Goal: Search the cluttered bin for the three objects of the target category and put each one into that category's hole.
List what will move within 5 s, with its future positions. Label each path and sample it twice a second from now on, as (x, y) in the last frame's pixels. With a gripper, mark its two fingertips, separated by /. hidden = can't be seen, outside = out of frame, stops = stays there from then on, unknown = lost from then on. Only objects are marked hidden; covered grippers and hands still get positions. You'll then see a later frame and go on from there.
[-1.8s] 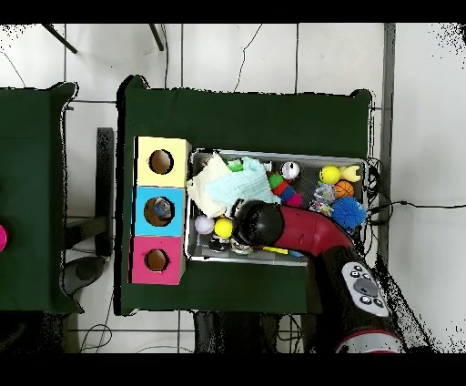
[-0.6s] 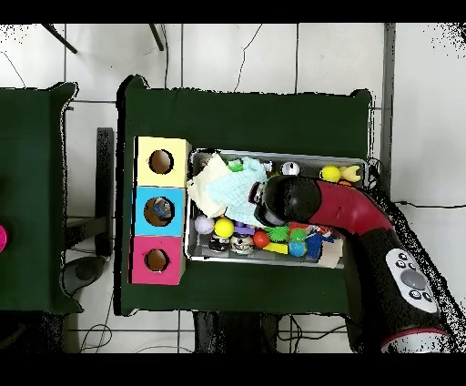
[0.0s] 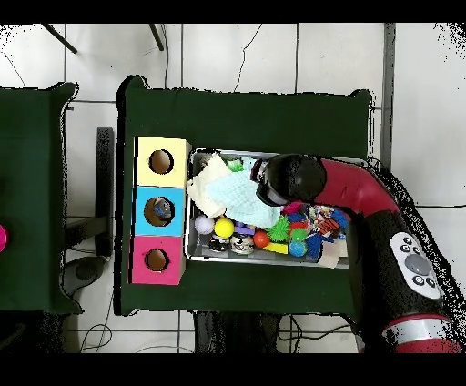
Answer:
gripper: (269, 175)/(269, 175) (267, 158)/(267, 158) (277, 152)/(277, 152) (281, 153)/(281, 153) (291, 150)/(291, 150) (298, 149)/(298, 149) (300, 167)/(300, 167) (302, 172)/(302, 172) (299, 170)/(299, 170) (309, 171)/(309, 171) (324, 178)/(324, 178)

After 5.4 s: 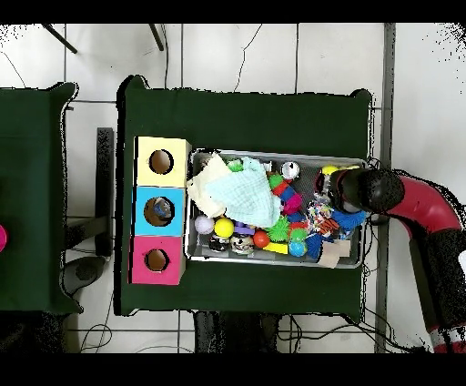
gripper: (324, 183)/(324, 183) (314, 189)/(314, 189) (310, 190)/(310, 190) (307, 191)/(319, 191) (303, 191)/(315, 191) (299, 190)/(311, 191) (303, 190)/(316, 190) (307, 188)/(320, 188) (305, 189)/(318, 189) (306, 191)/(319, 192) (312, 191)/(325, 192)

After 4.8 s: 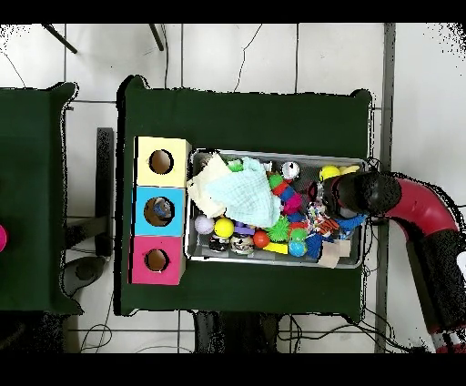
clear ball with blue-grey toy inside: hidden (324, 193) (324, 193) (324, 193) (320, 192) (311, 190) (308, 189) (307, 189) (307, 189) (307, 189) hidden
gripper: (309, 192)/(322, 192) (314, 189)/(326, 190) (319, 182)/(332, 184) (324, 177)/(336, 178) (324, 175)/(336, 175) (324, 175)/(336, 175) (324, 176)/(336, 175) (320, 176)/(332, 175) (299, 175)/(311, 172) (292, 174)/(304, 170) (292, 175)/(304, 171)

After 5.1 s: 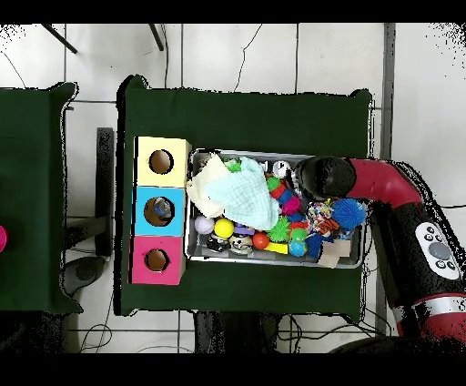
gripper: (293, 175)/(306, 171) (294, 187)/(307, 183) (296, 190)/(308, 187) (297, 189)/(310, 186) (304, 187)/(316, 184) (317, 184)/(317, 184) (317, 184)/(317, 184) (317, 185)/(317, 185) (311, 188)/(323, 184) stops

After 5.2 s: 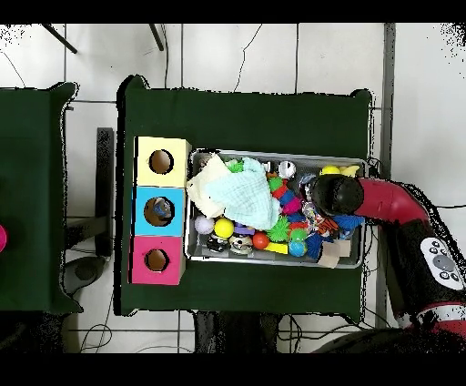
gripper: (308, 188)/(321, 185) (305, 187)/(318, 183) (305, 186)/(318, 182) (306, 180)/(318, 177) (306, 180)/(319, 177) (306, 179)/(318, 177) (307, 180)/(317, 177) (307, 180)/(318, 178) (303, 189)/(315, 186) (298, 192)/(310, 190) (287, 196)/(300, 193)

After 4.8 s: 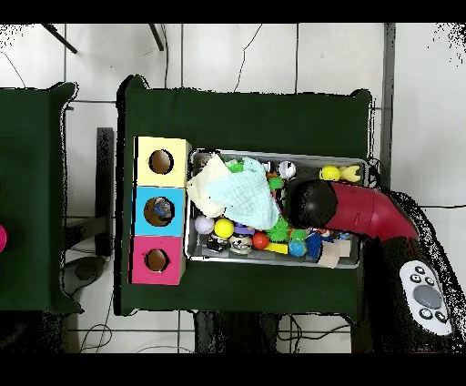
clear ball with blue-grey toy inside: hidden hidden hidden hidden (222, 221) (205, 222) (199, 221) (193, 219) (182, 222) (167, 225) (163, 217)
gripper: (293, 194)/(306, 191) (277, 200)/(290, 197) (263, 208)/(275, 206) (245, 217)/(257, 217) (218, 226)/(231, 226) (200, 229)/(212, 230) (193, 229)/(206, 230) (189, 226)/(201, 227) (178, 229)/(190, 230) (162, 232)/(174, 234) (156, 230)/(168, 232)

